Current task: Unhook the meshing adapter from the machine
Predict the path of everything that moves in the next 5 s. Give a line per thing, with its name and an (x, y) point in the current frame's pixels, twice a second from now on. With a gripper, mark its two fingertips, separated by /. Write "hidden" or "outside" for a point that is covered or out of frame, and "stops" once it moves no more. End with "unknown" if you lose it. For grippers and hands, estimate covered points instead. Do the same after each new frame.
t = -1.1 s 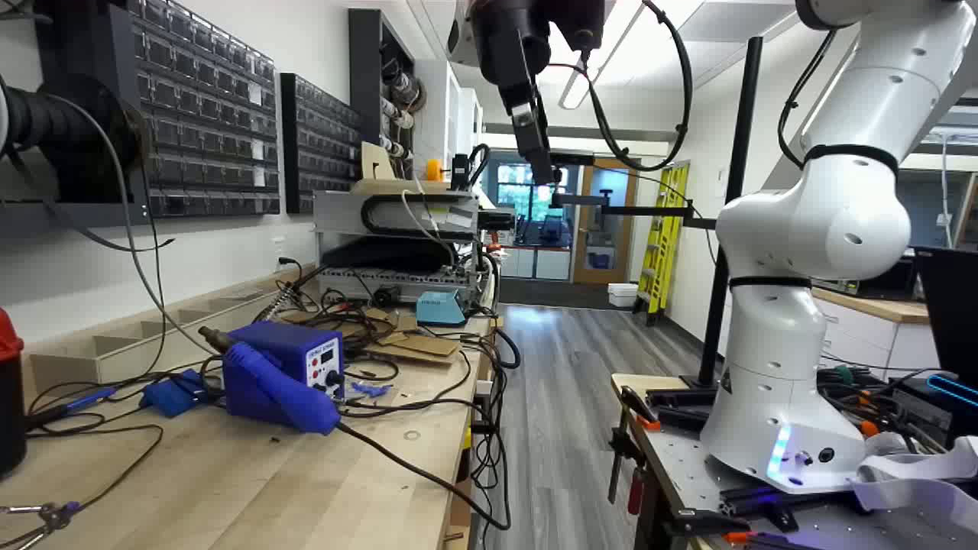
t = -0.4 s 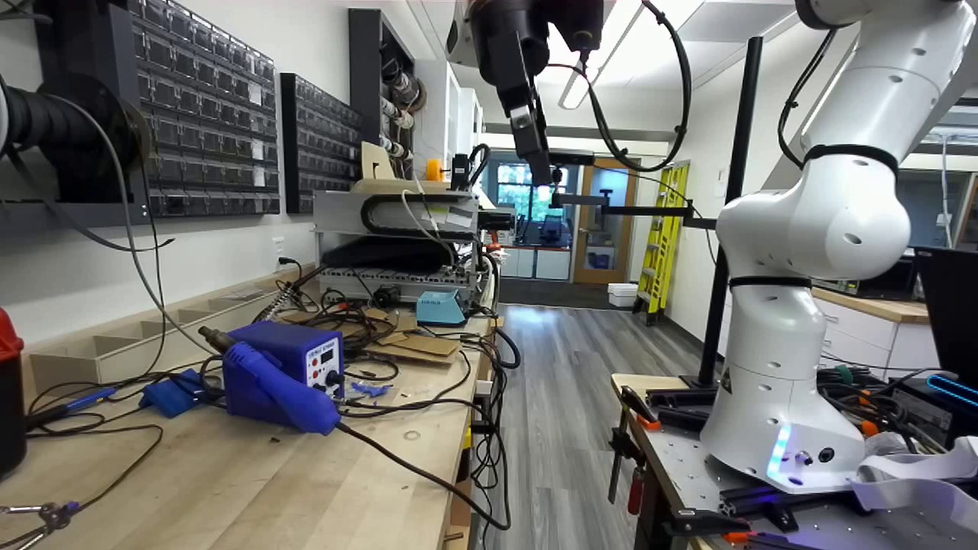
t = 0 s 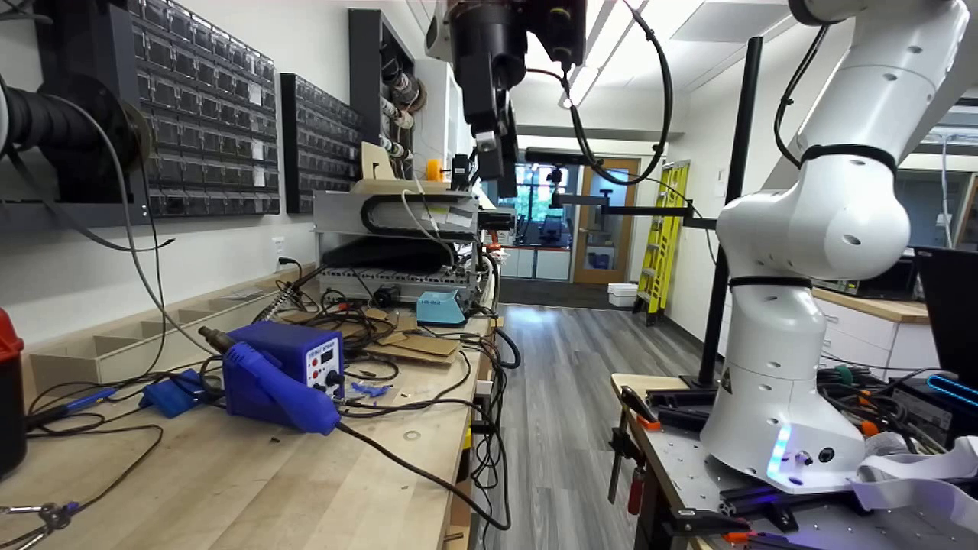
gripper: (506, 196)/(489, 180) (427, 229)/(402, 228) (384, 248)/(352, 253) (382, 247)/(349, 253) (367, 277)/(331, 288) (337, 309)/(296, 327) (325, 321)/(282, 341) (327, 330)/(284, 352) (323, 360)/(281, 387) (312, 372)/(268, 400) (308, 384)/(261, 412)

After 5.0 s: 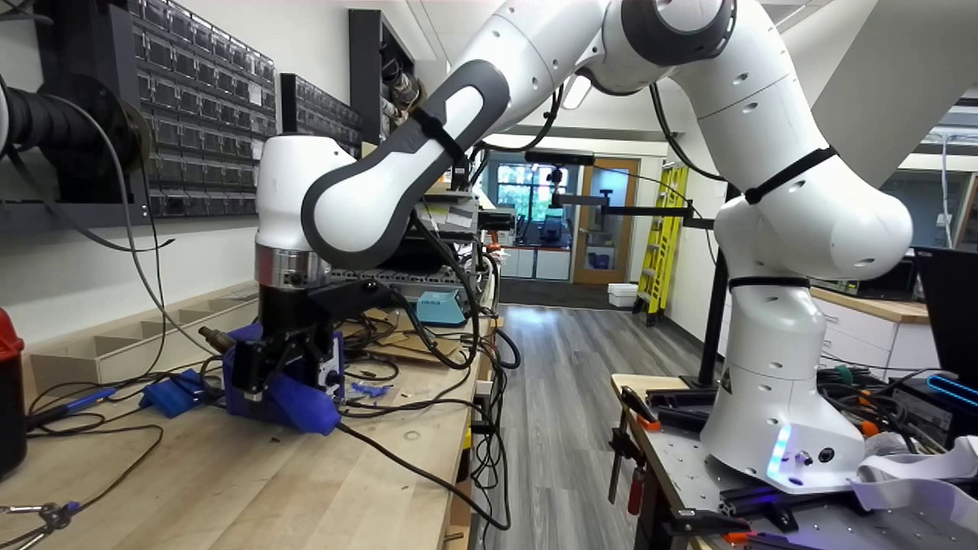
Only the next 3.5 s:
blue hot air gun: (278, 387) (277, 387) (276, 388) (272, 387) (249, 369) (237, 380) (260, 454) (280, 490)
gripper: (308, 384)/(261, 412) (306, 389)/(263, 412) (297, 399)/(277, 411) (295, 397)/(275, 409) (279, 373)/(258, 382) (250, 351)/(227, 359) (238, 386)/(217, 400) (266, 406)/(250, 422)

